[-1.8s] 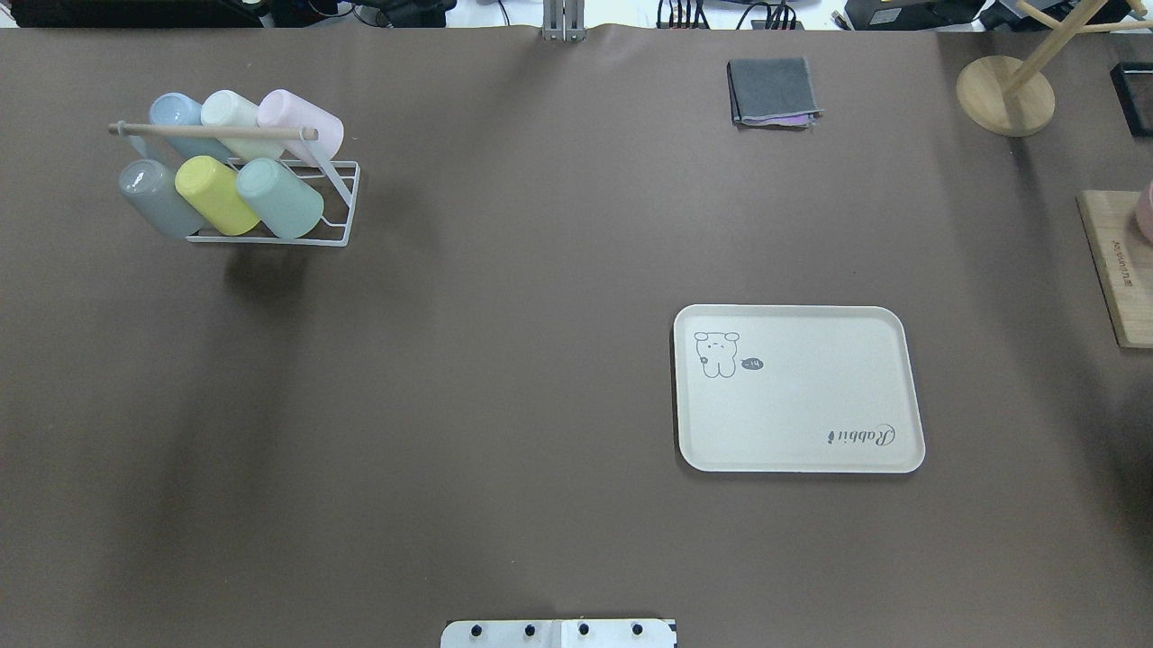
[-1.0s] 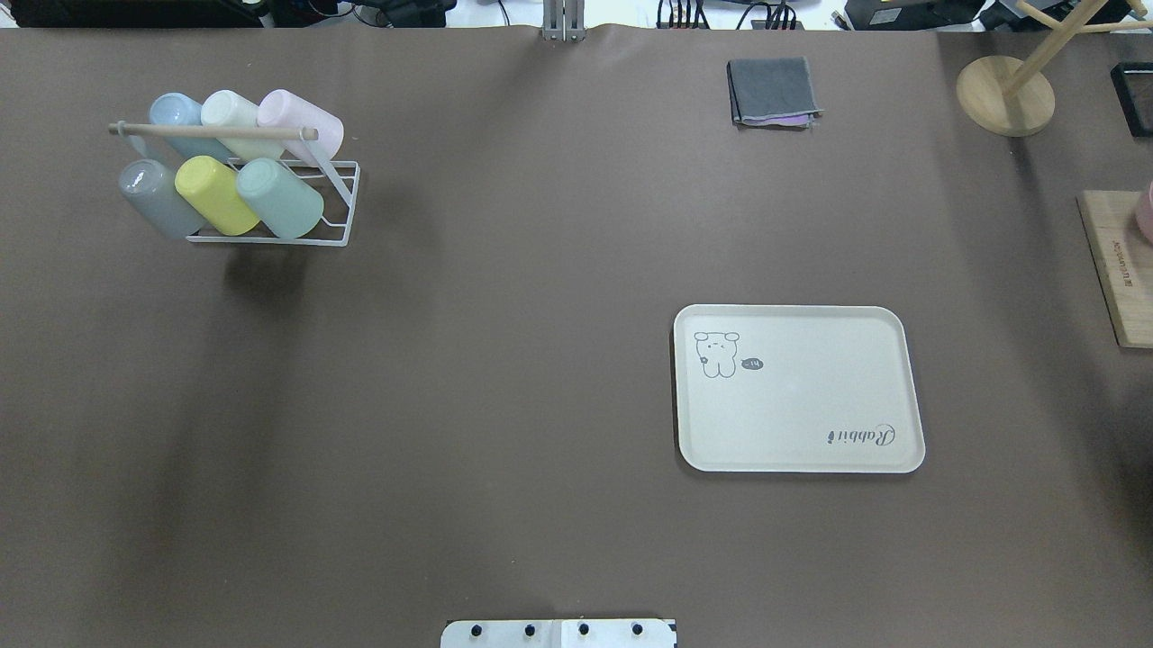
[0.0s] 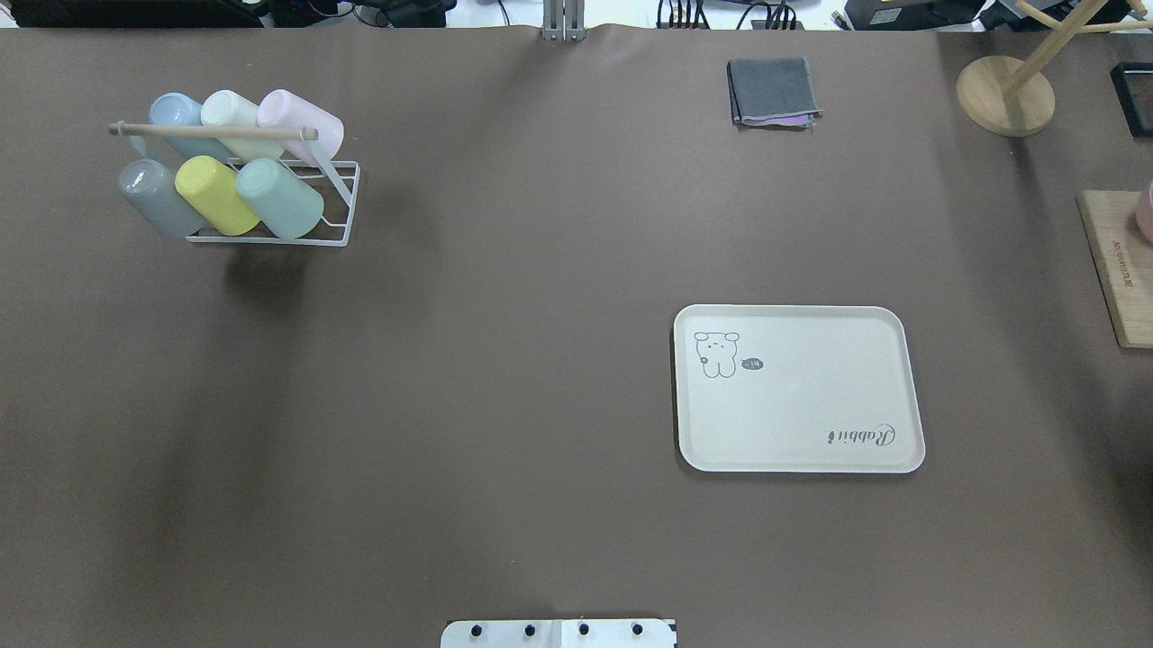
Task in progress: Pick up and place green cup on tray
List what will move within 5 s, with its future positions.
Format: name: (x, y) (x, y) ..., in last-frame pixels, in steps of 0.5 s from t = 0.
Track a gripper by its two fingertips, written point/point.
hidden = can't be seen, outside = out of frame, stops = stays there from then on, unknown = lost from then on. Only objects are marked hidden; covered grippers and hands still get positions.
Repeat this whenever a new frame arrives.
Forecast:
robot's left gripper: outside outside outside outside outside (43, 185)/(138, 190) (211, 234)/(288, 264) (271, 235)/(302, 310) (276, 224)/(257, 291) (266, 232)/(215, 280) (276, 240)/(209, 270)
robot's right gripper: outside outside outside outside (1142, 259)/outside (1030, 286)/(1100, 288) (936, 330)/(1000, 330) (908, 350)/(965, 351) (904, 355)/(942, 355) (897, 361)/(930, 361) (888, 363)/(917, 363)

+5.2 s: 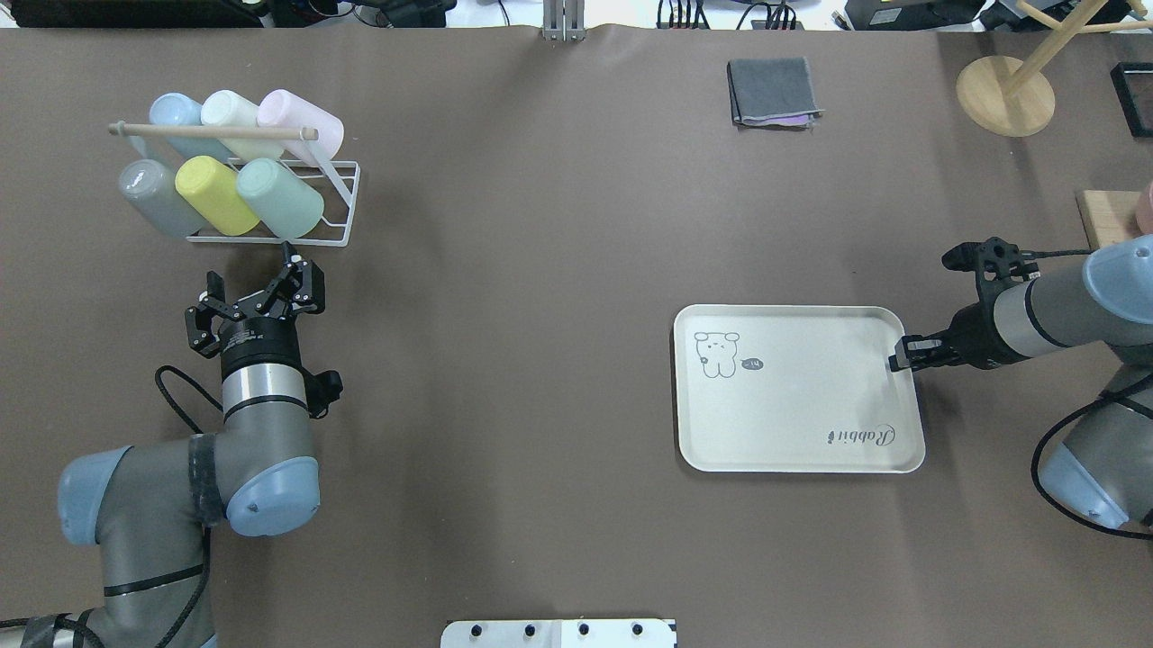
green cup: (281, 198) (281, 198) (281, 198) (279, 197) (277, 195) (275, 194) (273, 188) (270, 174) (264, 152) (258, 140) (248, 129)
white rabbit tray: (798, 389) (791, 391) (793, 393) (793, 397) (794, 401) (785, 399) (713, 360) (639, 327) (578, 308) (549, 309) (532, 317)
robot's left gripper: (287, 244)/(219, 271) (315, 234)/(248, 260) (317, 211)/(253, 238) (307, 197)/(244, 223) (307, 182)/(242, 208) (305, 173)/(241, 200) (303, 167)/(244, 193) (291, 145)/(243, 165) (290, 125)/(240, 143) (290, 121)/(238, 137) (285, 110)/(230, 124)
robot's right gripper: (888, 363)/(911, 363) (896, 364)/(900, 364) (897, 364)/(901, 364) (898, 364)/(901, 364) (897, 365)/(900, 365) (889, 364)/(891, 364) (824, 326)/(827, 327) (744, 298)/(747, 298) (693, 284)/(696, 284) (662, 272)/(665, 272) (647, 287)/(651, 287)

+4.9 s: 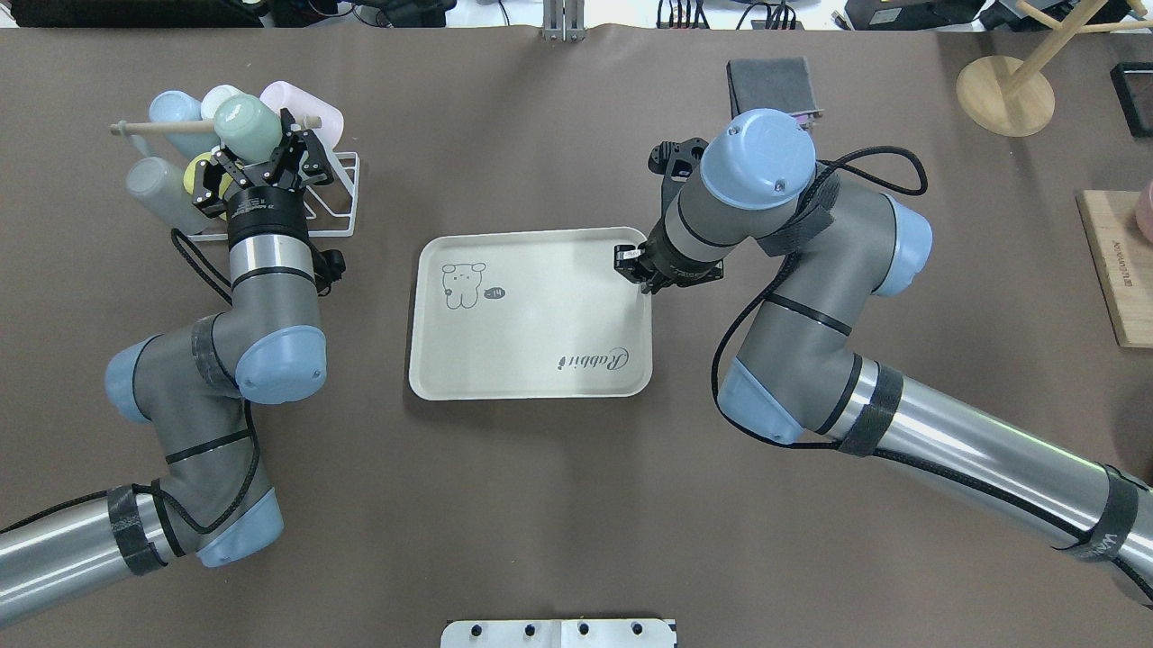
green cup: (252, 131) (226, 117) (186, 85) (176, 51) (207, 54) (267, 79) (325, 104) (375, 128) (423, 145) (486, 158) (520, 203)
white rabbit tray: (531, 315) (533, 327) (537, 332) (540, 335) stops
robot's left gripper: (285, 112)/(231, 126) (265, 95)/(207, 109) (223, 60)/(163, 76) (202, 16)/(145, 35) (230, 14)/(196, 46) (270, 31)/(263, 77) (311, 67)/(335, 123) (356, 105)/(392, 158) (417, 131)/(456, 176) (485, 150)/(521, 185) (522, 198)/(552, 233)
robot's right gripper: (648, 285)/(652, 285) (647, 297)/(651, 297) (651, 304)/(654, 304) (655, 309)/(659, 309) (656, 313)/(660, 313) (656, 315)/(660, 315) (651, 315)/(661, 316) (646, 299)/(702, 302) (740, 264)/(802, 269) (896, 261)/(961, 261) (1088, 301)/outside

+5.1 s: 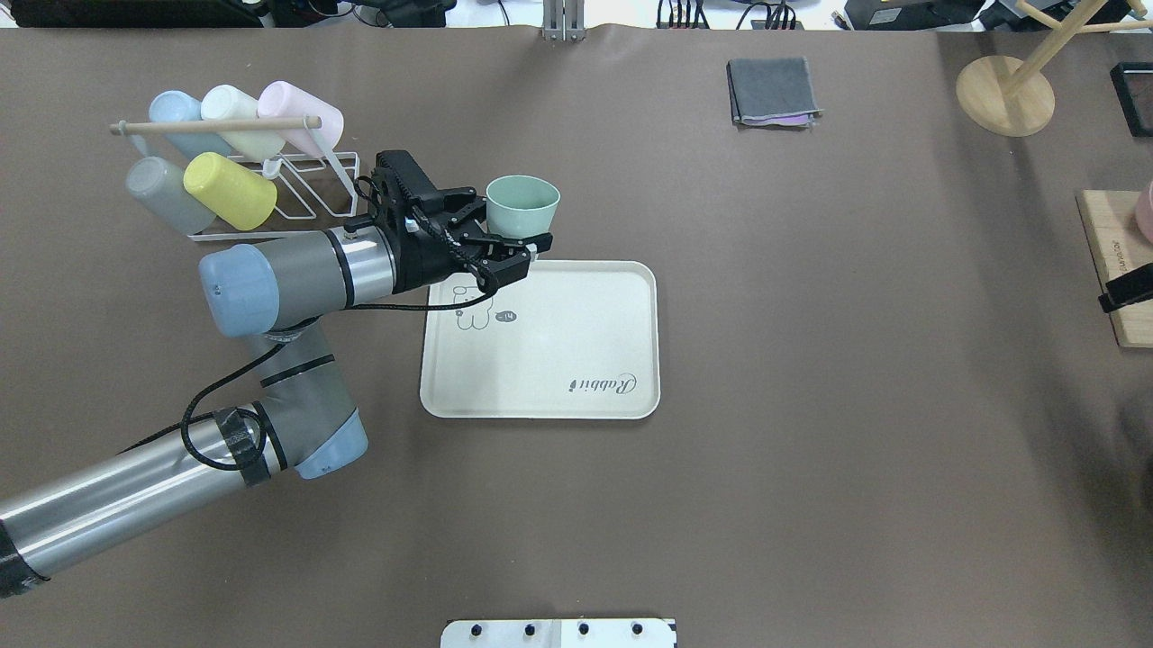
green cup: (522, 211) (542, 266) (554, 296) (561, 314) (561, 318) (560, 317) (570, 313) (567, 315) (567, 320) (581, 319) (582, 319)
robot's left gripper: (524, 206)/(553, 241) (545, 261)/(570, 298) (555, 288)/(577, 327) (563, 308)/(584, 348) (561, 309)/(579, 353) (558, 302)/(575, 347) (573, 297)/(590, 342) (569, 297)/(586, 344) (563, 296)/(583, 350) (566, 290)/(588, 350) (586, 265)/(617, 329)
robot's right gripper: (1111, 306)/outside outside outside outside stops

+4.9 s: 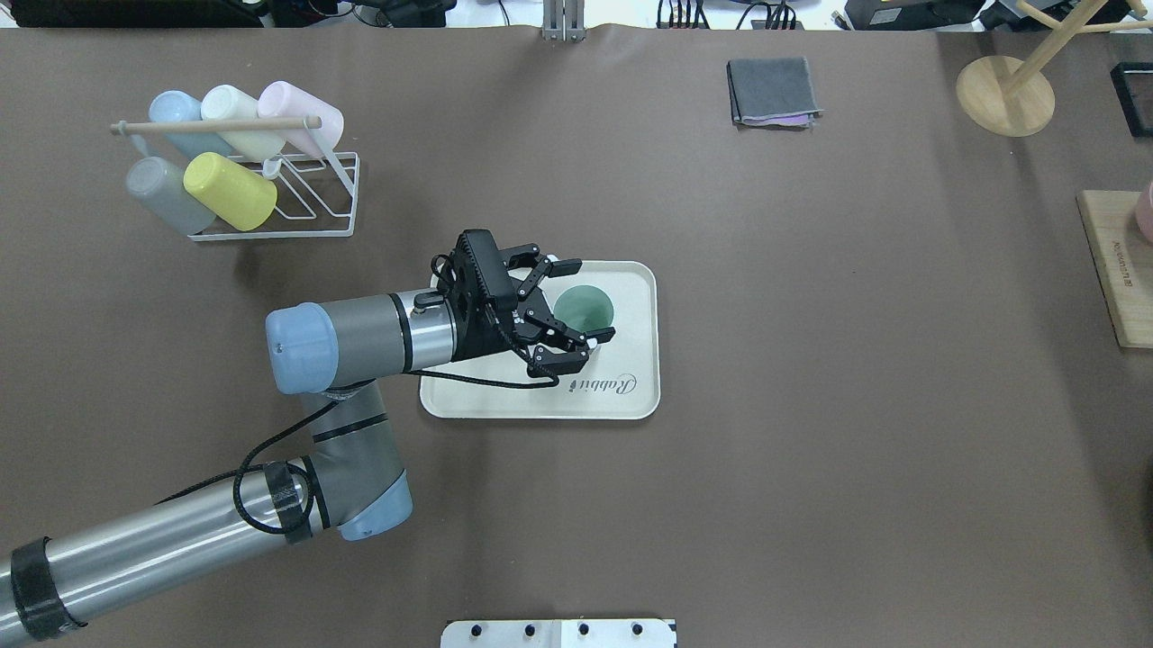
robot's left gripper: (584, 270)/(613, 333) (597, 201)/(645, 265) (473, 60)/(541, 116) outside/(316, 3) (77, 47)/(162, 65) outside/(57, 127) outside outside outside outside outside

